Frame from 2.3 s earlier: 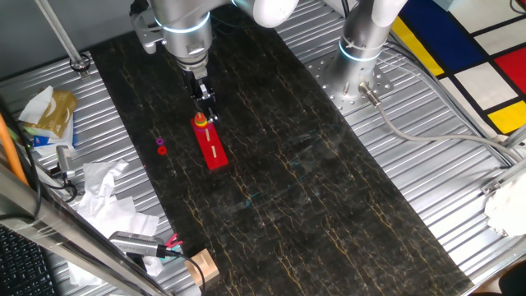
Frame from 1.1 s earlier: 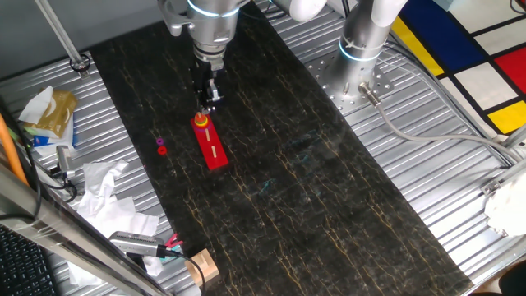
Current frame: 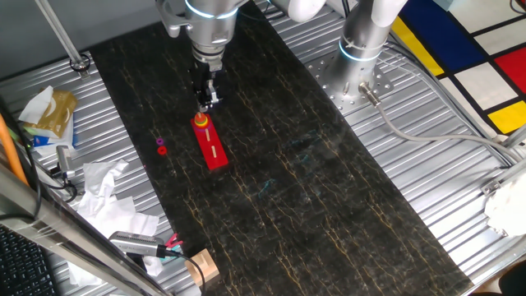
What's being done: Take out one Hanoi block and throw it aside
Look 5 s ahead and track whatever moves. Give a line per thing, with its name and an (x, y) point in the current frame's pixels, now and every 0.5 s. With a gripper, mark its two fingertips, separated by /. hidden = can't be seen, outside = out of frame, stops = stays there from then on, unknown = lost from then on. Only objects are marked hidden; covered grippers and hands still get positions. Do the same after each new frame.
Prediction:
gripper: (202, 109)/(202, 109) (202, 110)/(202, 109) (200, 113)/(197, 108) (199, 114)/(196, 109) (200, 116)/(194, 106) (198, 117)/(192, 107) (196, 121)/(187, 107) (192, 123)/(183, 109) stops

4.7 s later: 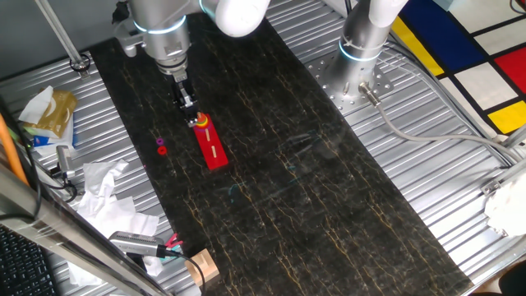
gripper: (191, 124)/(183, 110) (191, 123)/(183, 110) (189, 122)/(184, 113) (189, 126)/(181, 113) (189, 128)/(181, 114) (189, 128)/(181, 113) (191, 126)/(183, 112) (195, 125)/(187, 111) (198, 124)/(190, 110) (201, 123)/(193, 110) (201, 122)/(195, 113)

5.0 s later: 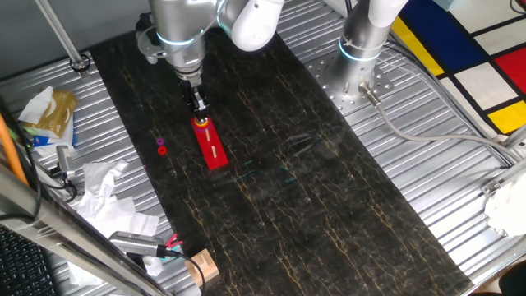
orange Hanoi ring: (201, 118) (201, 118) (201, 118) (201, 118) (201, 118) (201, 118) (198, 114) (191, 111) (180, 113) (167, 124) (162, 133)
gripper: (201, 122)/(195, 113) (201, 121)/(196, 112) (201, 123)/(196, 114) (201, 123)/(196, 113) (200, 121)/(197, 115) (200, 121)/(197, 114) (198, 116)/(194, 110) (191, 112)/(188, 106) (178, 116)/(175, 110) (165, 127)/(162, 121) (163, 136)/(160, 129)

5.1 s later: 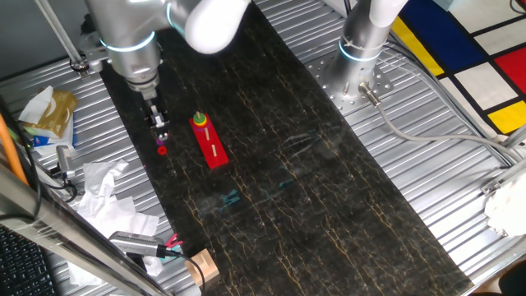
orange Hanoi ring: (162, 134) (159, 146) (164, 156) (169, 162) (172, 161) (173, 160) stops
gripper: (163, 138)/(160, 131) (159, 149)/(156, 142) (163, 157)/(160, 150) (169, 166)/(166, 159) (173, 165)/(169, 158) (177, 162)/(173, 155) stops

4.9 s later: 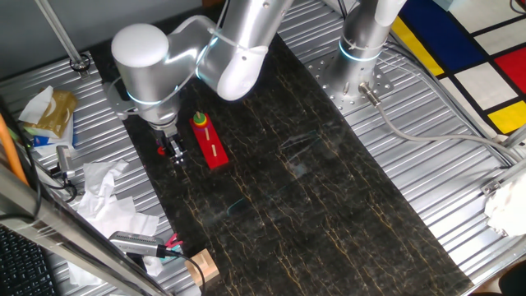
orange Hanoi ring: (176, 159) (176, 158) (175, 155) (174, 154) (169, 157) (168, 159) (166, 160) stops
gripper: (176, 160)/(172, 153) (176, 159)/(172, 152) (173, 155)/(169, 148) (172, 156)/(168, 149) (170, 157)/(166, 151) (167, 160)/(162, 154) (165, 162)/(160, 155) stops

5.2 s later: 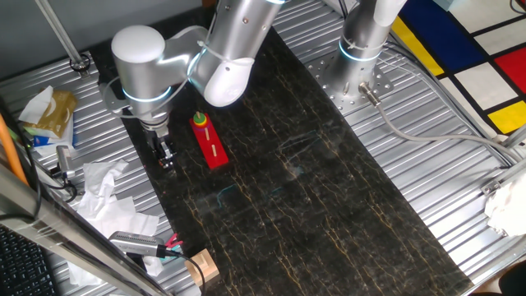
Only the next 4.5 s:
gripper: (166, 165)/(162, 159) (167, 163)/(163, 157) (169, 164)/(165, 158) (169, 165)/(166, 158) (170, 164)/(166, 158) (170, 164)/(167, 158) (172, 166)/(166, 157) (174, 167)/(166, 154) (174, 161)/(171, 156) (173, 157)/(173, 157)

